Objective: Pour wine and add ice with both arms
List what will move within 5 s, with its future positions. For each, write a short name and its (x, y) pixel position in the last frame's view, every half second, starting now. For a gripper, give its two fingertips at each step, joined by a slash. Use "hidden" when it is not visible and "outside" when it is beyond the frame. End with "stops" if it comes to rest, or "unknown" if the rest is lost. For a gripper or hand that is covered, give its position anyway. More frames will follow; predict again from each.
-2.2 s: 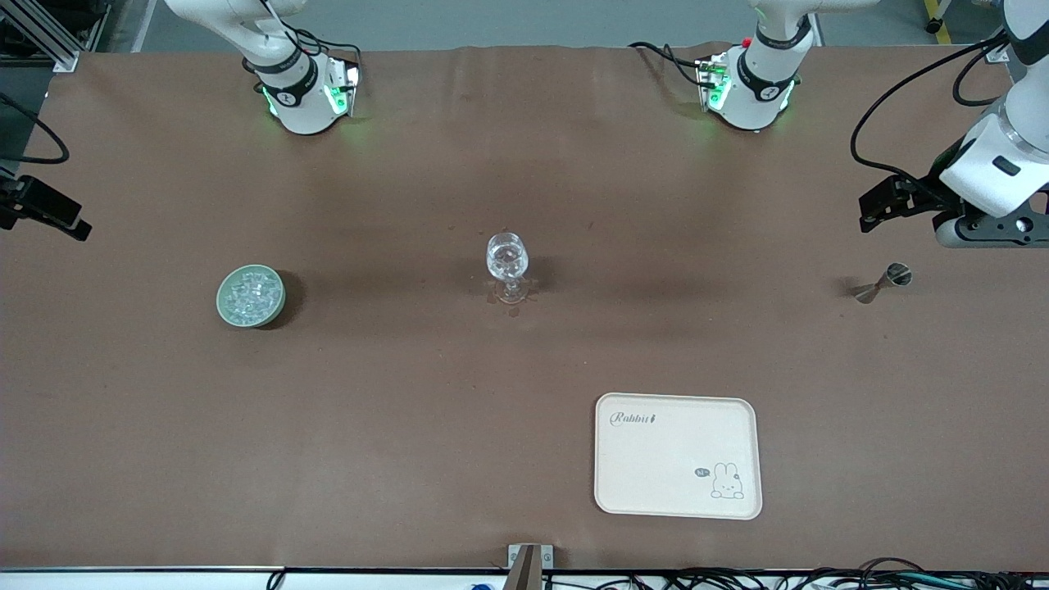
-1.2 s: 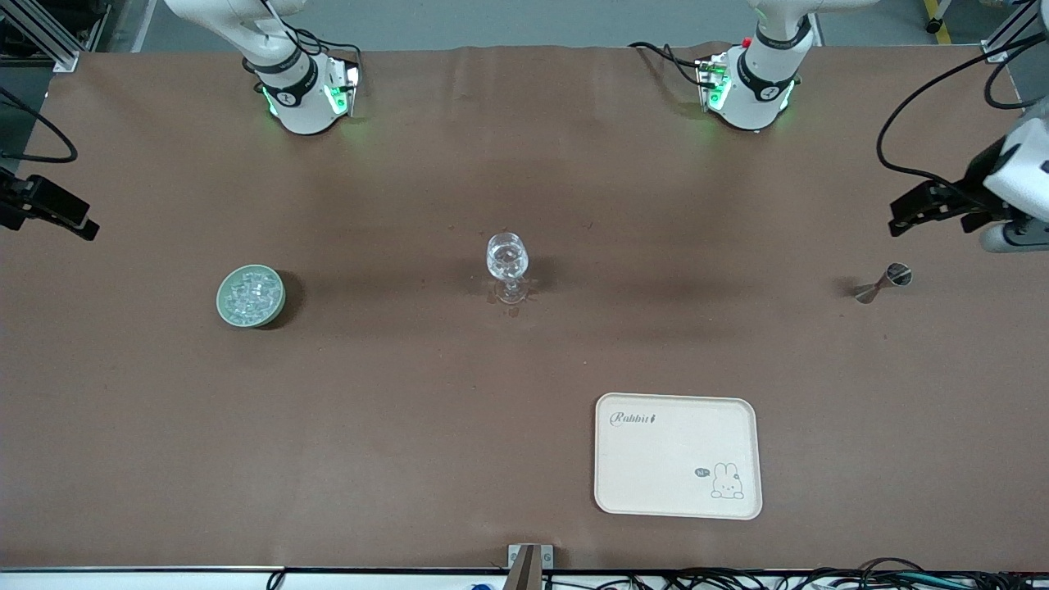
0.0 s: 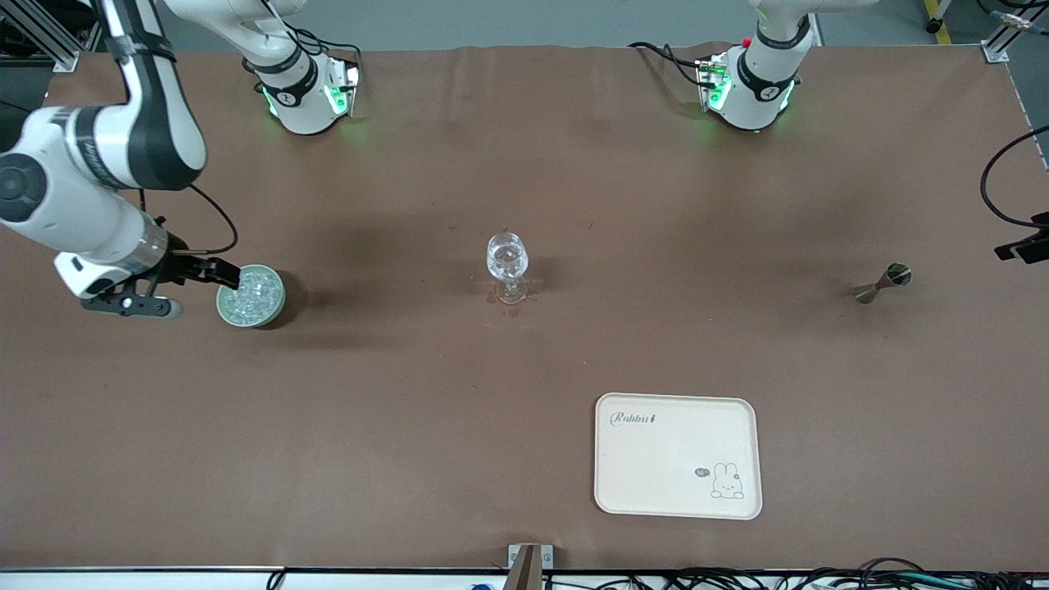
clear ice cube: (257, 290) (257, 290) (257, 290) (257, 290) (257, 290) (257, 290) (257, 290) (257, 290) (257, 290) (254, 288) (222, 283)
robot's left gripper: (998, 253)/(1033, 224) (1005, 287)/(1011, 250) (975, 308)/(973, 269) (963, 308)/(954, 269) (946, 309)/(930, 270) (917, 314)/(904, 275) (898, 310)/(886, 270) (886, 309)/(874, 270) stops
robot's right gripper: (183, 280)/(233, 284) (207, 285)/(254, 287) (220, 287)/(263, 288) (231, 291)/(265, 292) (231, 291)/(260, 292) (230, 293)/(259, 294) (231, 293)/(259, 294) (234, 293)/(259, 294) (243, 295)/(255, 295) (236, 291)/(248, 291) (205, 287)/(218, 288)

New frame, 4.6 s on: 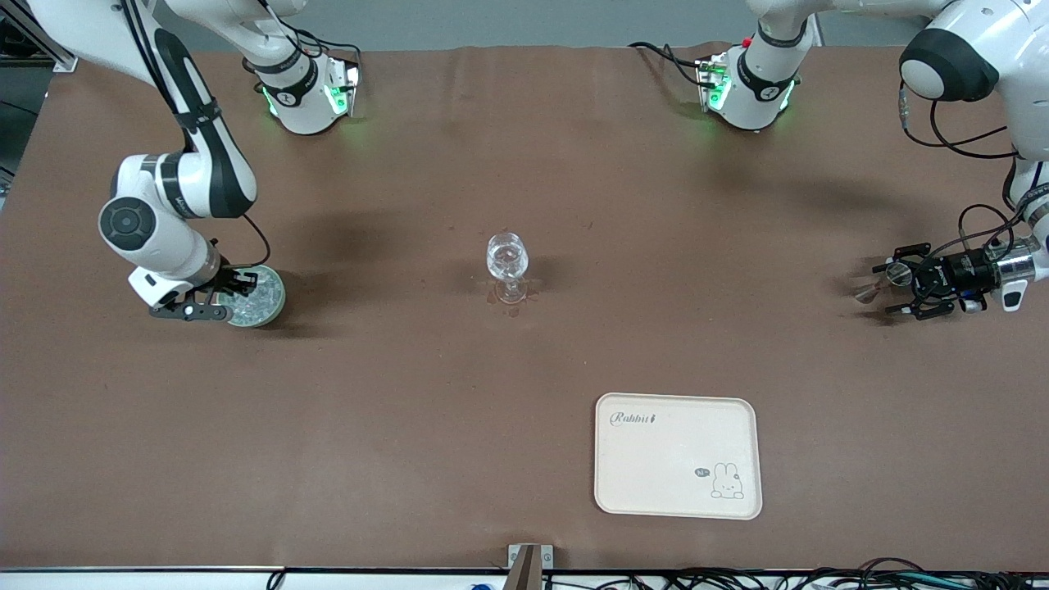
steel jigger: (882, 284) (882, 284) (882, 284) (891, 281) (901, 277) (904, 269) (888, 251) (825, 238) (747, 234) (658, 243) (588, 245)
clear ice cube: (252, 287) (215, 282) (160, 274) (131, 252) (103, 230) (85, 215) stops
robot's left gripper: (886, 309)/(873, 272) (885, 306)/(873, 274) (881, 304)/(871, 278) (875, 297)/(871, 285) (880, 296)/(876, 286) (894, 281)/(890, 271) (874, 258)/(872, 248) (814, 245)/(813, 234) (735, 245)/(735, 233) (646, 261)/(647, 249) (584, 263)/(585, 251)
robot's right gripper: (232, 291)/(244, 292) (197, 285)/(210, 287) (142, 280)/(157, 283) (88, 260)/(105, 262) (66, 225)/(84, 227) stops

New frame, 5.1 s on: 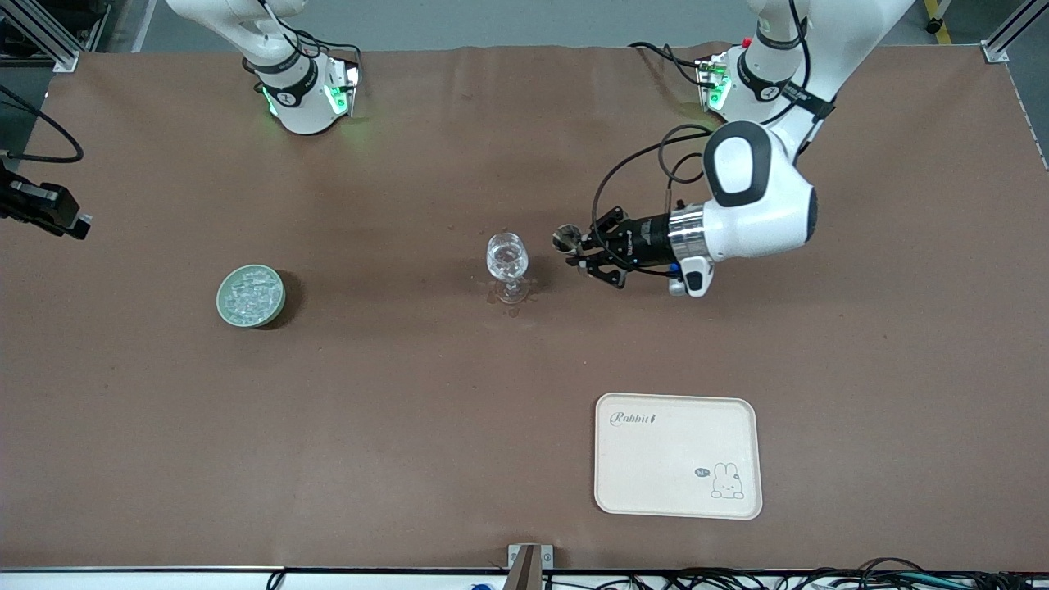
steel jigger: (570, 244) (548, 249) (530, 257) (528, 253) (529, 251) (528, 251) (530, 248) (561, 247) (618, 265) (660, 311) (687, 356)
clear ice cube: (85, 220) (85, 220) (87, 220) (87, 220) (87, 220) (87, 220) (89, 220) (109, 220) (193, 230) (321, 261) (425, 255)
robot's left gripper: (570, 262)/(571, 250) (552, 268)/(553, 257) (536, 275)/(539, 265) (529, 267)/(533, 257) (530, 267)/(534, 257) (532, 266)/(536, 256) (531, 263)/(534, 253) (565, 264)/(568, 253) (613, 279)/(616, 267) (662, 322)/(664, 310) (671, 376)/(671, 364)
robot's right gripper: (67, 231)/(85, 233) (67, 231)/(85, 233) (68, 231)/(86, 233) (69, 231)/(87, 233) (69, 231)/(87, 233) (69, 231)/(87, 233) (70, 231)/(87, 233) (89, 229)/(106, 232) (170, 230)/(186, 234) (301, 265)/(314, 271) (427, 263)/(439, 270)

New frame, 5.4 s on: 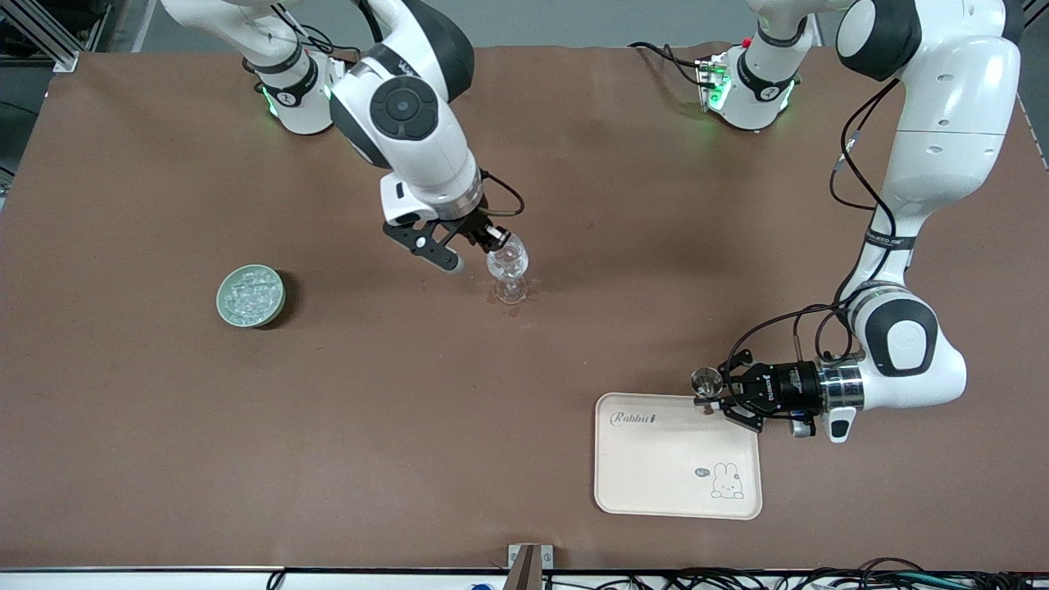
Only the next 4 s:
steel jigger: (706, 390) (701, 402) (694, 425) (687, 429) (681, 432) (667, 439) (634, 455) (634, 460) (634, 464)
robot's left gripper: (694, 401)/(693, 389) (689, 414)/(687, 402) (687, 439)/(683, 427) (673, 448)/(669, 437) (671, 447)/(667, 436) (671, 449)/(666, 433) (692, 459)/(677, 414) (695, 457)/(681, 411) (752, 450)/(757, 409)
robot's right gripper: (476, 241)/(487, 248) (483, 245)/(494, 251) (487, 250)/(498, 256) (489, 250)/(500, 256) (485, 248)/(505, 260) (474, 244)/(505, 261) (365, 252)/(416, 275) (126, 273)/(189, 293) (13, 228)/(83, 242)

